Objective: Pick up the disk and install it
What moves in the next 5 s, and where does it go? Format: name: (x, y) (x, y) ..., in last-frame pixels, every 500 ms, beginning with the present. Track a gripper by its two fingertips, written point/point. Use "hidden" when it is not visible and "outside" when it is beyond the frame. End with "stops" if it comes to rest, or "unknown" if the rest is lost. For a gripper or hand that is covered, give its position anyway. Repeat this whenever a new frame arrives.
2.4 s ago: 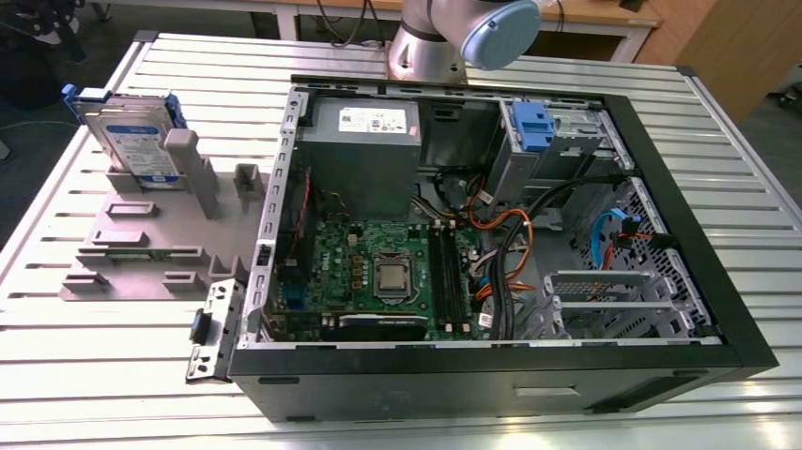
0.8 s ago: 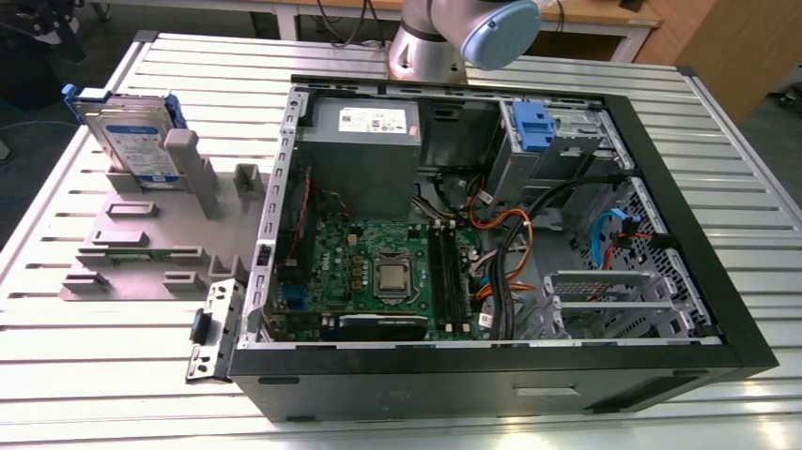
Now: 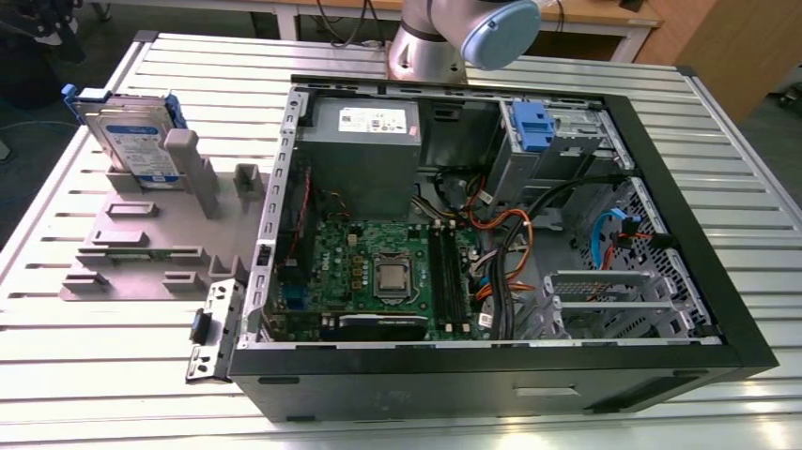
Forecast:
gripper: (77, 61)/(77, 61) (72, 63)/(72, 64) (76, 66)/(72, 70) (84, 66)/(70, 81) (92, 65)/(69, 92) (95, 67)/(69, 101) (96, 74)/(74, 108) (99, 81)/(78, 115) (102, 90)/(84, 120) (105, 94)/(87, 123) (107, 98)/(92, 123)

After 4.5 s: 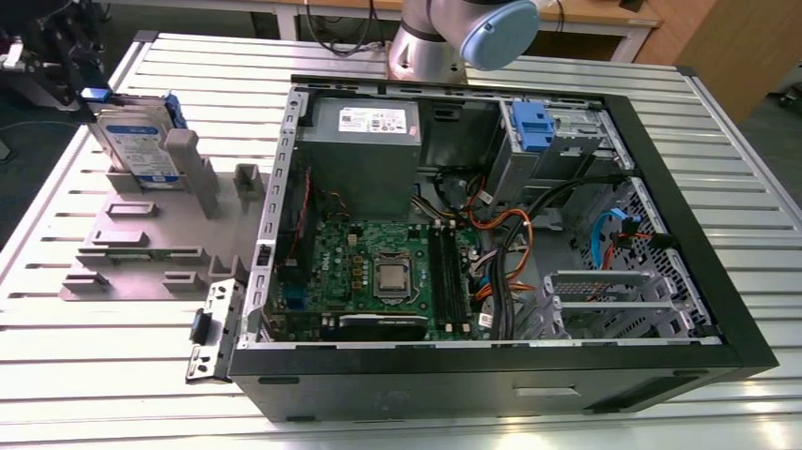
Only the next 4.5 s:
gripper: (105, 94)/(87, 123) (107, 98)/(92, 123) (110, 100)/(95, 125) (110, 106)/(99, 126) (112, 108)/(101, 129) stops

